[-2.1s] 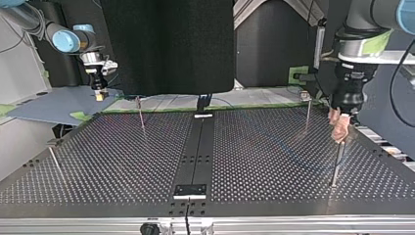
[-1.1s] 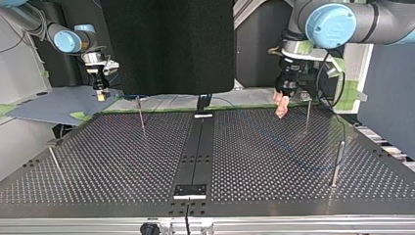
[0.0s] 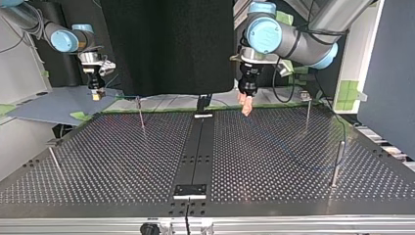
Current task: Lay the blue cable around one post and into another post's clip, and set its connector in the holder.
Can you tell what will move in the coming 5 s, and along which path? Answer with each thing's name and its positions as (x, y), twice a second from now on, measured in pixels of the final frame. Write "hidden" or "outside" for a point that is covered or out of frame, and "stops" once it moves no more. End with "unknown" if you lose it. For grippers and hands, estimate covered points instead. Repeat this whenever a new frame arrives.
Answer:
robot's left gripper: (246, 100) (212, 108) (175, 107) (142, 99) (130, 76) (139, 65) (146, 73) (159, 83) (169, 74) (167, 71) (161, 78)

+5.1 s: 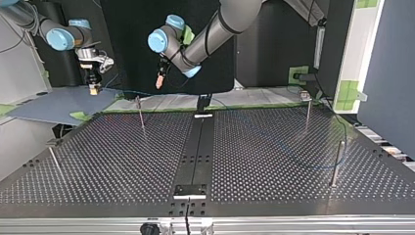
robot's left gripper: (161, 78) (158, 82) (159, 88) (166, 94) (167, 101) (168, 100) (167, 99) (170, 96) (170, 97) (175, 100) (175, 102)
robot's right gripper: (96, 90) (96, 90) (96, 90) (97, 90) (95, 89) (91, 89) stops

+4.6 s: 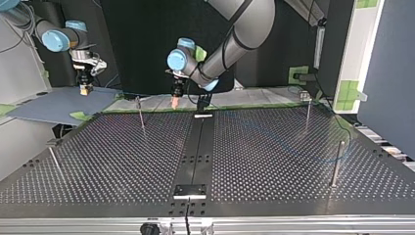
robot's left gripper: (175, 101) (175, 102) (177, 105) (179, 107) (179, 108) (180, 111) (180, 113) (183, 114) (179, 107) (172, 106) (177, 99)
robot's right gripper: (87, 90) (89, 90) (88, 92) (86, 93) (83, 97) (81, 103) (79, 108) (82, 108) (84, 106) stops

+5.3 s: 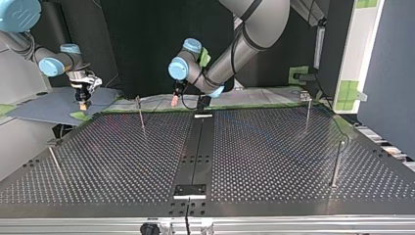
robot's left gripper: (176, 97) (170, 96) (165, 92) (164, 93) (165, 94) (165, 94) (166, 95) (167, 97) (191, 113) (219, 113) (223, 108)

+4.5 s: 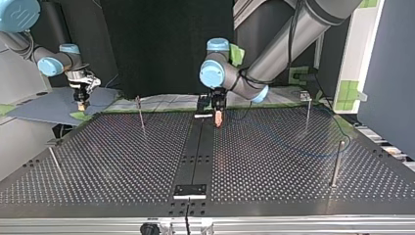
robot's left gripper: (219, 113) (223, 108) (223, 108) (234, 95) (253, 108) (292, 108) (327, 104) (352, 105) (365, 113) (343, 130) (336, 129)

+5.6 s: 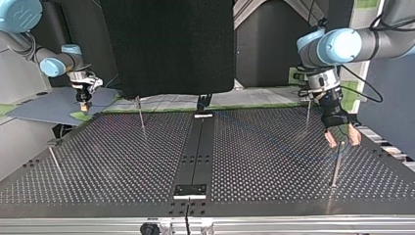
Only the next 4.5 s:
blue cable: (246, 125) (245, 124) (244, 125) (243, 128) (243, 128) (243, 125) (245, 123) (243, 125) (235, 128) (226, 128)
robot's left gripper: (340, 135) (358, 146) (359, 157) (360, 157) (356, 160) (355, 161) (357, 161) (358, 160) (361, 160) (363, 160)
robot's right gripper: (86, 106) (86, 106) (85, 106) (79, 105) (76, 107) (80, 108) (89, 115) (83, 116) (56, 109) (33, 124)

